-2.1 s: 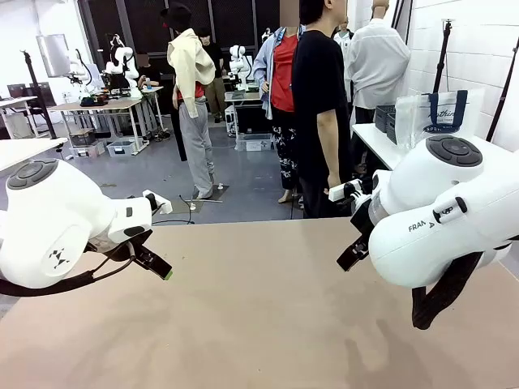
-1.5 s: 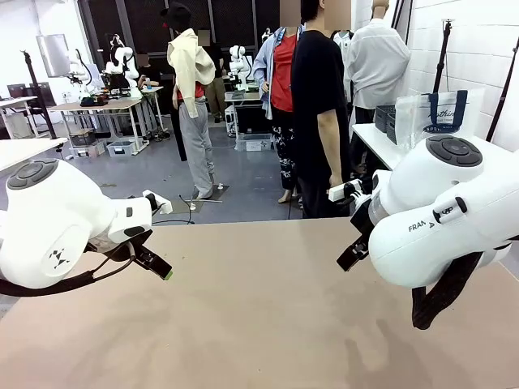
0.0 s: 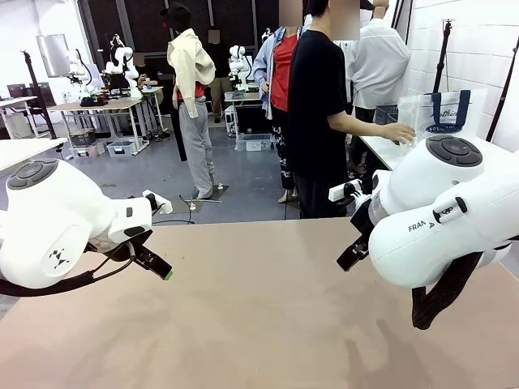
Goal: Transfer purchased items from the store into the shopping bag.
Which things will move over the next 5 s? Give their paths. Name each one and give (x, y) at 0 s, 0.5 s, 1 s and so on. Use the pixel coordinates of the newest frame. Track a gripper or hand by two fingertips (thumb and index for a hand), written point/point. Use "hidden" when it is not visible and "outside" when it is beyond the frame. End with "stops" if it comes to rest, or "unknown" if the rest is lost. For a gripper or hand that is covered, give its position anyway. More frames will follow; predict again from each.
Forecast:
translucent shopping bag with blue handles: (440, 123) (438, 120) (436, 117) (409, 124) (382, 132) (342, 152) (282, 191) (275, 212) (269, 232) (266, 240) (266, 240)
hand on the left: (408, 127)/(415, 133) (404, 122)/(410, 127) (401, 116)/(404, 121) (370, 121)/(373, 127) (339, 127)/(342, 134) (308, 141)/(311, 148) (276, 166)/(278, 173) (268, 180)/(270, 190) (261, 195)/(263, 206) (256, 197)/(256, 210) (253, 193)/(250, 205)
hand on the right: outside outside (387, 139)/(384, 145) outside outside outside (307, 209)/(309, 224) (299, 218)/(305, 239) (292, 226)/(301, 254) (309, 220)/(318, 244) (342, 203)/(350, 218)
robot's left gripper: (168, 277)/(142, 261) (168, 277)/(142, 261) (168, 277)/(142, 261) (168, 277)/(142, 261) (168, 277)/(142, 261) (168, 277)/(142, 261) (168, 277)/(142, 261) (169, 280)/(143, 264) (183, 282)/(157, 268) (173, 233)/(148, 225) (180, 196)/(155, 189)
robot's right gripper: (369, 249)/(342, 268) (369, 249)/(342, 268) (369, 249)/(342, 268) (369, 249)/(342, 268) (369, 249)/(342, 268) (369, 249)/(342, 268) (369, 249)/(342, 268) (368, 249)/(341, 269) (352, 249)/(325, 269) (368, 203)/(343, 221) (369, 164)/(346, 180)

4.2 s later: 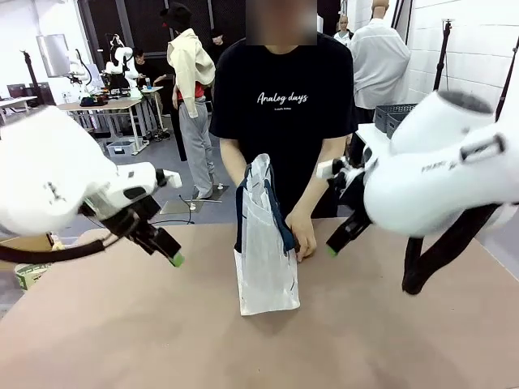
hand on the left: (258, 200)/(259, 212) (255, 196)/(254, 208) (252, 193)/(249, 205) (251, 195)/(247, 207) (248, 195)/(245, 206) (248, 197)/(245, 208) (283, 211)/(277, 221) (331, 207)/(325, 215) (351, 199)/(346, 207) (358, 200)/(353, 208) (367, 186)/(363, 194)
hand on the right: (289, 229)/(299, 259) (322, 213)/(331, 234) (349, 201)/(356, 214) (352, 205)/(357, 216) (339, 198)/(343, 208) outside (324, 154)/(327, 163) (353, 138)/(352, 146) (384, 121)/(382, 131) (394, 117)/(392, 129) (394, 115)/(393, 127)
robot's left gripper: (181, 265)/(156, 253) (173, 212)/(148, 205) (181, 197)/(156, 190) (195, 197)/(168, 191) (231, 178)/(203, 177) (235, 177)/(206, 176) (257, 169)/(224, 171) (258, 174)/(225, 175) (253, 171)/(220, 175) (250, 185)/(217, 188) (249, 188)/(217, 191)
robot's right gripper: (354, 234)/(329, 253) (371, 184)/(347, 201) (369, 163)/(345, 179) (351, 158)/(327, 172) (321, 146)/(297, 157) (316, 149)/(290, 158) (301, 162)/(271, 164) (292, 162)/(263, 161) (289, 168)/(259, 165) (288, 176)/(258, 174) (281, 186)/(251, 182)

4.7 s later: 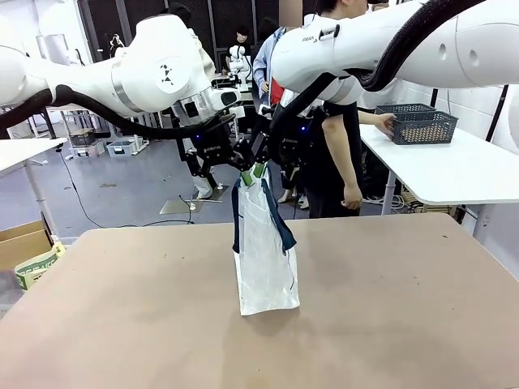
translucent shopping bag with blue handles: (264, 240) (262, 239) (261, 239) (257, 235) (252, 226) (253, 224) (254, 226) (255, 229) (256, 232) stops
grey plastic basket: (423, 128) (424, 125) (425, 121) (422, 124) (414, 136) (391, 163) (388, 194) (400, 223) (411, 252) (416, 264) (416, 264)
brown spiral notebook: (424, 134) (425, 131) (426, 127) (422, 130) (410, 143) (384, 172) (378, 202) (386, 230) (394, 258) (397, 267) (394, 255)
hand on the left: (361, 200)/(356, 208) (372, 176)/(368, 184) (383, 152)/(380, 160) (374, 138)/(374, 146) (336, 139)/(341, 148) (328, 149)/(333, 159) (333, 165)/(336, 176) (341, 182)/(342, 194) (350, 200)/(347, 213) (352, 200)/(353, 213) (355, 185)/(367, 197)
hand on the right: (395, 117)/(393, 129) (394, 114)/(392, 126) (392, 112)/(391, 124) (388, 112)/(388, 127) (377, 118)/(382, 140) (361, 133)/(364, 148) (359, 152)/(362, 164) (367, 172)/(372, 186) (376, 192)/(383, 208) (396, 191)/(404, 197) (404, 234)/(417, 239)
robot's left gripper: (249, 186)/(216, 190) (250, 188)/(217, 192) (245, 192)/(225, 194) (234, 192)/(229, 192) (209, 190)/(209, 190) (201, 196)/(201, 196) (193, 194)/(193, 194) (196, 197)/(196, 197) (199, 206)/(199, 206) stops
robot's right gripper: (286, 180)/(256, 177) (280, 186)/(250, 182) (273, 189)/(255, 186) (270, 189)/(268, 189) (302, 186)/(301, 186) (315, 192)/(314, 192) (315, 193)/(314, 193) (313, 193)/(313, 193) (309, 193)/(309, 193) (316, 195)/(316, 195) (315, 195)/(314, 195)

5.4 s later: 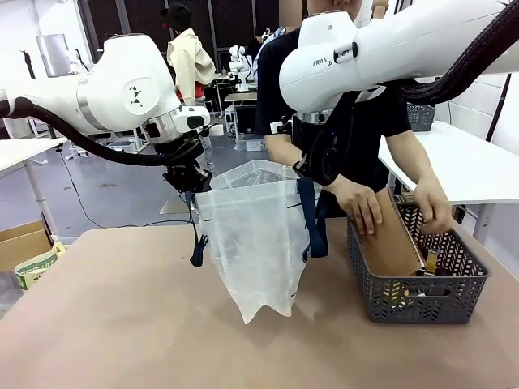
brown spiral notebook: (389, 236) (369, 175) (295, 134) (246, 104) (247, 144) (255, 217) (259, 258) stops
yellowish tape roll: (431, 262) hidden (421, 266) (414, 189) (410, 160) (412, 160) (353, 120) (266, 125) (255, 185) (251, 231) (248, 278)
black stapler: (442, 280) (442, 280) (438, 276) (431, 209) (422, 175) (423, 174) (350, 126) (245, 104) (246, 130) (257, 199) (269, 267)
hand on the left: (371, 200)/(380, 222) (349, 148)/(358, 163) (280, 123)/(295, 139) (246, 86)/(235, 95) (235, 116)/(245, 125) (264, 172)/(259, 183) (256, 104)/(259, 130) (242, 84)/(233, 88) (256, 99)/(246, 97) (277, 109)/(274, 114) (298, 120)/(301, 130)
hand on the right: (429, 218)/(427, 232) (412, 270)/(439, 276) (423, 265)/(457, 271) (425, 188)/(445, 199) (427, 156)/(438, 172) (428, 156)/(439, 172) (357, 120)/(352, 136) (264, 123)/(256, 138) (261, 171)/(270, 182) (319, 182)/(330, 191) (377, 192)/(390, 200)

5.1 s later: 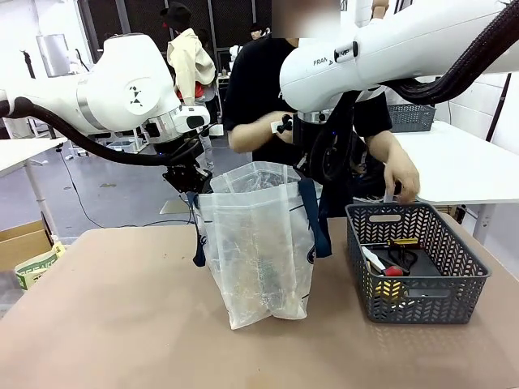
black scissors: (400, 254) hidden hidden (406, 258) (403, 256) hidden (250, 169) hidden hidden hidden hidden
red-handled tool: (392, 271) hidden hidden (410, 255) (364, 192) (256, 113) (246, 141) (249, 232) (252, 303) (252, 315) (252, 315)
yellow tape measure: (389, 290) (389, 290) (389, 290) hidden (347, 204) (251, 122) hidden (259, 184) (246, 275) (242, 297) (242, 297)
hand on the left: (302, 122)/(307, 134) (372, 225)/(375, 240) (402, 267)/(401, 281) (407, 257)/(399, 271) (359, 200)/(352, 216) (258, 122)/(254, 135) (249, 134)/(236, 153) (259, 165)/(246, 184) (269, 129)/(265, 146) (302, 156)/(299, 173) (341, 205)/(336, 222)
hand on the right: (388, 194)/(402, 202) (397, 242)/(409, 251) (399, 256)/(416, 267) (398, 249)/(417, 259) (373, 206)/(380, 215) (311, 130)/(303, 141) (265, 169)/(258, 175) (266, 178)/(261, 186) (307, 136)/(301, 148) (340, 163)/(337, 173) (368, 209)/(372, 217)

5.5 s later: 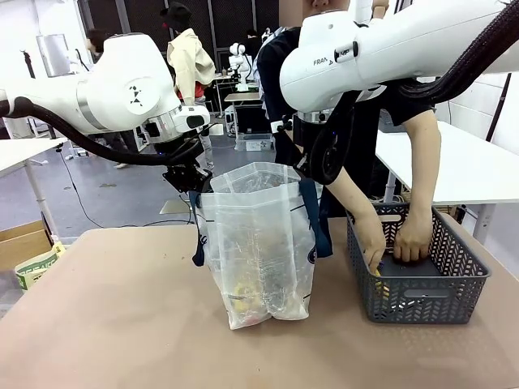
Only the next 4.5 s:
white marker with blue cap: (372, 257) (363, 194) hidden (247, 160) hidden hidden hidden hidden hidden hidden
yellow utility knife: (379, 280) (386, 211) (317, 164) (270, 175) (253, 207) (257, 254) (259, 282) stops
small yellow case: hidden hidden hidden hidden hidden hidden (249, 209) (251, 289) stops
red and black pen: (403, 250) (403, 248) hidden (371, 149) hidden hidden hidden hidden hidden hidden
hand on the left: (380, 254)/(374, 271) (372, 198)/(370, 211) (303, 153)/(298, 165) (268, 158)/(258, 172) (255, 145)/(247, 160) (256, 120)/(257, 134) (256, 105)/(262, 118) (250, 125)/(254, 135) (258, 180)/(252, 191) (261, 180)/(255, 191)
hand on the right: (397, 255)/(406, 260) (403, 247)/(411, 257) (399, 255)/(410, 268) (383, 175)/(384, 191) (342, 154)/(341, 169) (284, 172)/(287, 184) (254, 174)/(257, 186) (286, 138)/(283, 154) (365, 203)/(370, 214) (372, 206)/(377, 217)

